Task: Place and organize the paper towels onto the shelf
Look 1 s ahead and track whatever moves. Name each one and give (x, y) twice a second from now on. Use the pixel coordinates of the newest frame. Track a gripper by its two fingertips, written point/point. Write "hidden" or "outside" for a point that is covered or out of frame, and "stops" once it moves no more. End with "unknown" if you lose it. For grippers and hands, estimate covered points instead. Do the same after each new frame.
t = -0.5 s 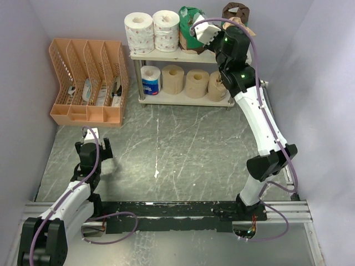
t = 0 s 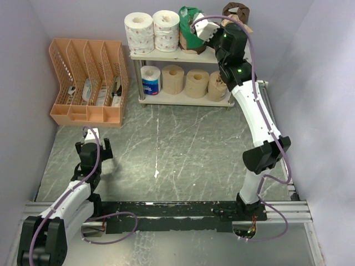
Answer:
robot's right gripper: (225, 28)/(226, 27) (218, 34)/(230, 20) (206, 44)/(234, 30)

